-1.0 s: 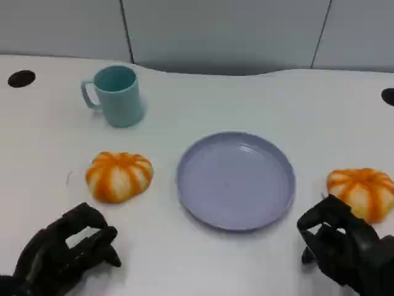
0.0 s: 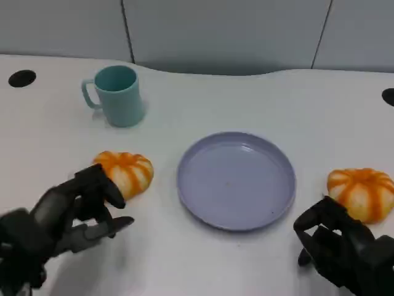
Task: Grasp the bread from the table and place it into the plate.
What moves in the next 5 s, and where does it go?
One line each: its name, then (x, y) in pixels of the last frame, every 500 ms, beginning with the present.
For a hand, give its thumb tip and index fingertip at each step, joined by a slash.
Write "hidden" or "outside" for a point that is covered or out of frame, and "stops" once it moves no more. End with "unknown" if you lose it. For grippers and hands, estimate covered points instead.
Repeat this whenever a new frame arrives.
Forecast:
orange striped bread: (119, 177) (119, 177) (119, 177) (119, 177) (118, 178) (117, 179) (131, 165) (156, 152) (215, 161) (223, 174) (217, 183)
left robot hand: (131, 220)/(121, 205) (122, 205)/(140, 157) (113, 194)/(140, 132) (119, 190)/(139, 156) (121, 189)/(137, 161) (123, 188)/(135, 166) (139, 167)/(138, 144) (167, 148)/(154, 125) (231, 160)/(221, 140) (245, 179)/(247, 157) (235, 187)/(253, 156)
right robot hand: (298, 231)/(297, 226) (292, 233)/(290, 227) (289, 231)/(287, 226) (290, 234)/(287, 228) (292, 235)/(290, 229) (295, 235)/(293, 230) (295, 233)/(294, 228) (295, 231)/(294, 226) (293, 230)/(292, 225) (289, 232)/(287, 227) (288, 232)/(286, 226)

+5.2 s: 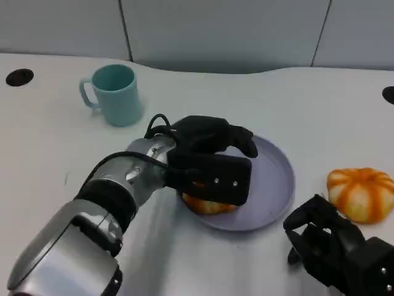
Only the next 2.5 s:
left robot hand: (230, 189)/(254, 154) (204, 153)/(223, 99) (155, 156)/(143, 116) (134, 218)/(124, 176) (123, 241)/(117, 222) (122, 245)/(115, 232)
right robot hand: (288, 231)/(286, 226) (290, 230)/(289, 225) (292, 231)/(290, 225) (291, 233)/(289, 228) (296, 234)/(294, 229) (299, 234)/(297, 229)

